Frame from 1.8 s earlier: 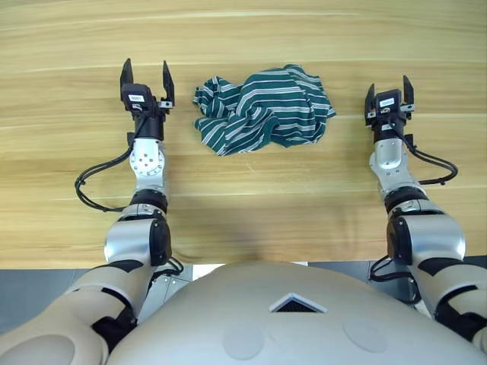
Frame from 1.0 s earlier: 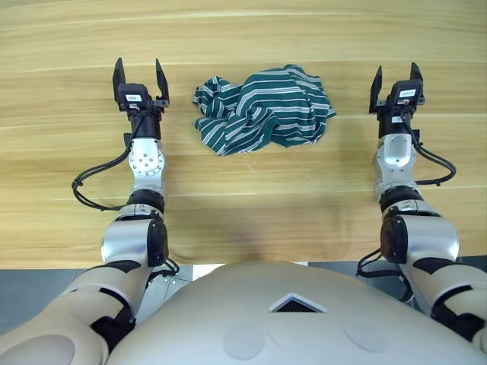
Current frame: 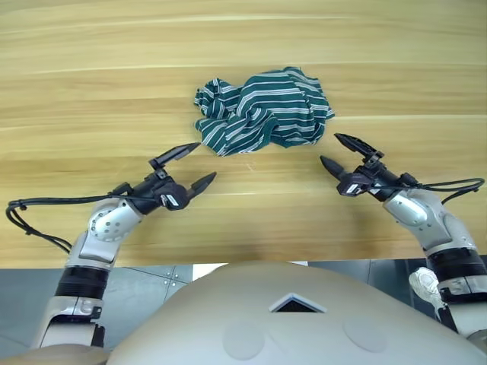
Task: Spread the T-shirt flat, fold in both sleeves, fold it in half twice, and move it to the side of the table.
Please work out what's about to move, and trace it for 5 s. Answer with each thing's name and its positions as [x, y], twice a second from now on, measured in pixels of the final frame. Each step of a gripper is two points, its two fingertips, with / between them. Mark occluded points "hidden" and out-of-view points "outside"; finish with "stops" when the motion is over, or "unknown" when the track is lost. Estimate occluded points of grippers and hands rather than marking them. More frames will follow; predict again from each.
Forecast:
green striped T-shirt: [266, 109] [266, 109] [266, 109] [266, 110] [266, 111] [264, 112] [272, 100] hidden hidden [262, 96] [258, 101]
left gripper: [200, 143]/[216, 173] [204, 130]/[213, 157] [206, 121]/[212, 147] [211, 121]/[216, 147] [216, 123]/[219, 138] [199, 115]/[202, 121] [154, 72]/[161, 77] outside outside [195, 136]/[198, 144] [191, 125]/[196, 140]
right gripper: [320, 156]/[334, 134] [311, 149]/[323, 126] [306, 145]/[315, 125] [308, 137]/[313, 126] [311, 131]/[314, 126] [318, 134]/[321, 129] [388, 76]/[395, 71] outside outside [327, 160]/[332, 154] [338, 162]/[344, 153]

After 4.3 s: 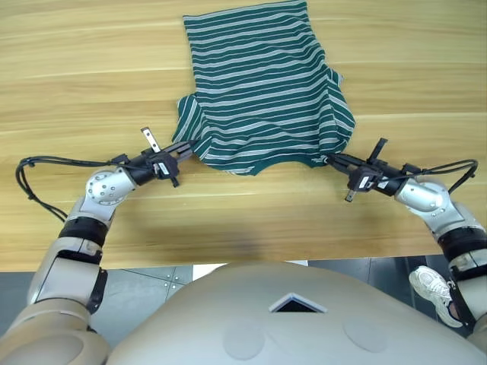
green striped T-shirt: [263, 94] [260, 99] [256, 104] [255, 107] [252, 107] [250, 107] [246, 108] [234, 113] [226, 117] stops
left gripper: [197, 140]/[199, 146] [193, 129]/[197, 142] [188, 119]/[195, 138] [228, 121]/[233, 137] [252, 125]/[255, 138] [248, 125]/[251, 138] [233, 128]/[237, 141] [226, 128]/[230, 141] [250, 145]/[252, 158] [265, 156]/[267, 169] [268, 156]/[270, 168]
right gripper: [323, 159]/[326, 154] [334, 161]/[339, 154] [344, 163]/[352, 153] [350, 170]/[358, 160] [340, 165]/[346, 154] [343, 120]/[351, 109] [344, 98]/[354, 89] [329, 118]/[337, 107] [307, 178]/[313, 167] [303, 184]/[308, 172] [323, 131]/[333, 119]

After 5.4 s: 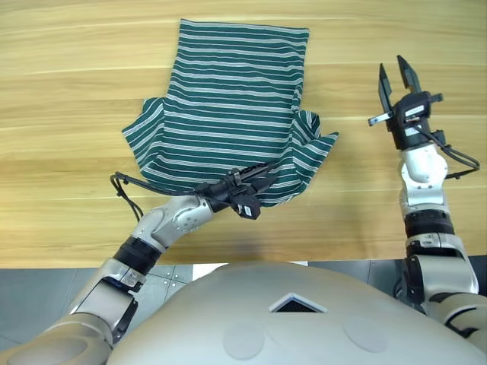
green striped T-shirt: [230, 119] [244, 132] [253, 127] [256, 123] [247, 126] [247, 126] [248, 127] stops
left gripper: [277, 163]/[278, 176] [313, 191]/[314, 204] [287, 176]/[289, 189] [256, 160]/[259, 174] [241, 169]/[246, 182] [250, 180]/[256, 197] [177, 145]/[189, 159] [104, 110]/[122, 122] [88, 113]/[103, 125] [134, 148]/[140, 160] [148, 154]/[151, 166]
right gripper: [381, 63]/[398, 55] [301, 94]/[310, 81] [317, 85]/[327, 73] [355, 74]/[368, 62] [339, 131]/[350, 122] [348, 99]/[362, 87] [310, 141]/[320, 130] [271, 183]/[277, 172] [254, 182]/[260, 170] [281, 129]/[294, 114] [293, 108]/[308, 93]

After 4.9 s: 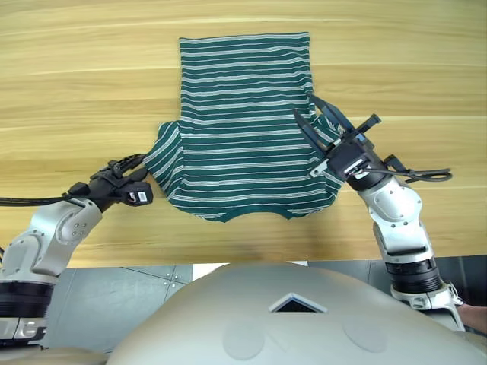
left gripper: [147, 155]/[150, 167] [152, 149]/[154, 160] [151, 151]/[152, 156] [175, 124]/[177, 128] [195, 137]/[199, 148] [201, 137]/[206, 154] [189, 121]/[198, 139] [186, 111]/[199, 129] [189, 111]/[201, 129] [192, 113]/[203, 131] [196, 122]/[207, 138]
right gripper: [293, 108]/[308, 93] [294, 109]/[308, 93] [297, 111]/[311, 95] [297, 115]/[313, 101] [328, 105]/[343, 92] [358, 124]/[369, 111] [368, 158]/[374, 148] [351, 154]/[356, 143] [346, 150]/[350, 142] [336, 146]/[339, 141] [307, 142]/[309, 138]

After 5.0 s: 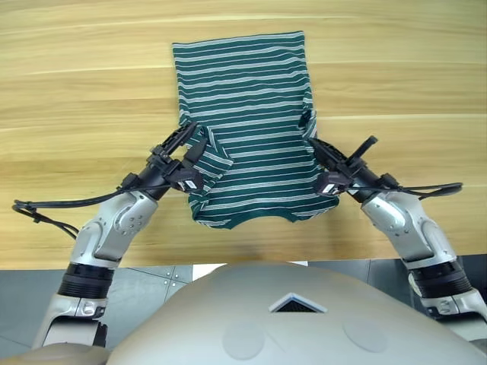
green striped T-shirt: [250, 130] [250, 130] [250, 130] [256, 130] [263, 129] stops
left gripper: [196, 122]/[207, 138] [189, 122]/[198, 141] [177, 120]/[189, 138] [189, 121]/[199, 139] [173, 120]/[184, 137] [152, 131]/[163, 147] [184, 165]/[188, 182] [210, 193]/[209, 210] [211, 197]/[210, 209] [212, 200]/[211, 207] [215, 197]/[215, 202]
right gripper: [307, 142]/[309, 138] [296, 151]/[301, 141] [329, 49]/[345, 24] [309, 71]/[320, 52] [314, 67]/[328, 48] [340, 71]/[361, 49] [342, 146]/[355, 128] [344, 206]/[349, 192] [341, 203]/[344, 192] [338, 199]/[339, 193] [336, 198]/[338, 192]

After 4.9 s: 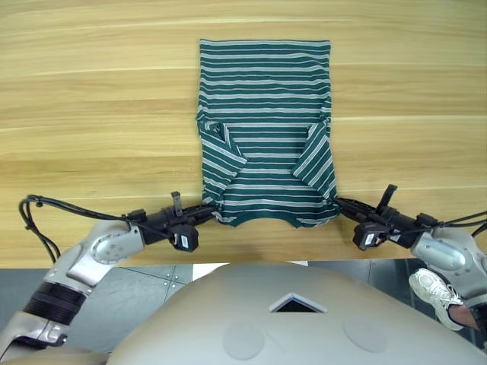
green striped T-shirt: [266, 133] [264, 119] [263, 95] [262, 82] [262, 80] [262, 81] [264, 115] [301, 134] [310, 136] [284, 145] [272, 149]
left gripper: [216, 205]/[216, 211] [212, 163]/[213, 169] [207, 86]/[210, 90] [201, 35]/[204, 40] [191, 28]/[201, 42] [129, 20]/[149, 33] [117, 14]/[139, 27] [158, 37]/[175, 54] [292, 107]/[296, 123] [290, 130]/[291, 146] [273, 125]/[276, 142]
right gripper: [333, 204]/[335, 198] [347, 173]/[349, 167] [336, 72]/[340, 68] [332, 34]/[336, 30] [318, 35]/[330, 18] [223, 96]/[225, 75] [237, 168]/[233, 146] [328, 127]/[353, 96] [397, 46]/[440, 24] [387, 48]/[427, 25] [374, 62]/[412, 37]

